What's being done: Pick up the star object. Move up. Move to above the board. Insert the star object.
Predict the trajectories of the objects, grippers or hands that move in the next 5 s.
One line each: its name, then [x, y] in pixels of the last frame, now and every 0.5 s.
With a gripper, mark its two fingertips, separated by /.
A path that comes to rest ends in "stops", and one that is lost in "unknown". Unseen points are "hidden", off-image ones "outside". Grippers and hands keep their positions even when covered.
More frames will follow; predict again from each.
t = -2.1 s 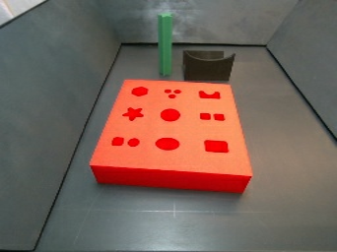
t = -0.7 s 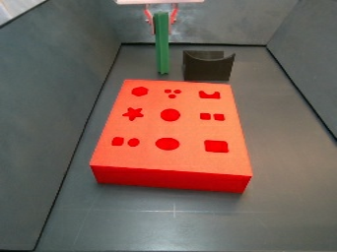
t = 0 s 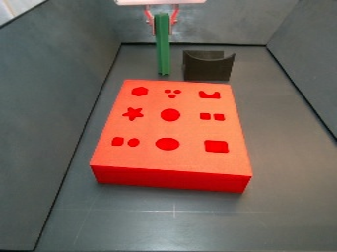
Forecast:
green star peg: [163, 44] [163, 33] [162, 23] [162, 13] [161, 5] [163, 7] [165, 9] [150, 16] [148, 28] [147, 40] [144, 51]
gripper: [171, 35]/[157, 36] [172, 21]/[156, 22] outside outside outside outside outside outside outside [162, 25]/[136, 25] [155, 43]/[130, 43]

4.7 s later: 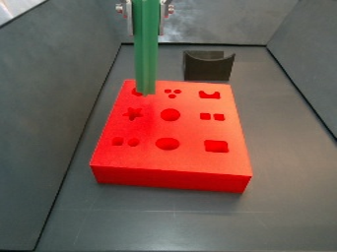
green star peg: [146, 45] [142, 55] [138, 64] [135, 68] [132, 71] [129, 73] [128, 75] [127, 77] [127, 80] [124, 84] [126, 86]
gripper: [160, 33]/[135, 33] [153, 47]/[127, 47] [151, 54]/[126, 56] [149, 57]/[124, 58] [148, 58]/[122, 60] [140, 61]/[114, 62] [141, 61]/[115, 63] [141, 68]/[116, 70] [140, 73]/[116, 76] [137, 80]/[113, 83] [140, 83]/[117, 86]

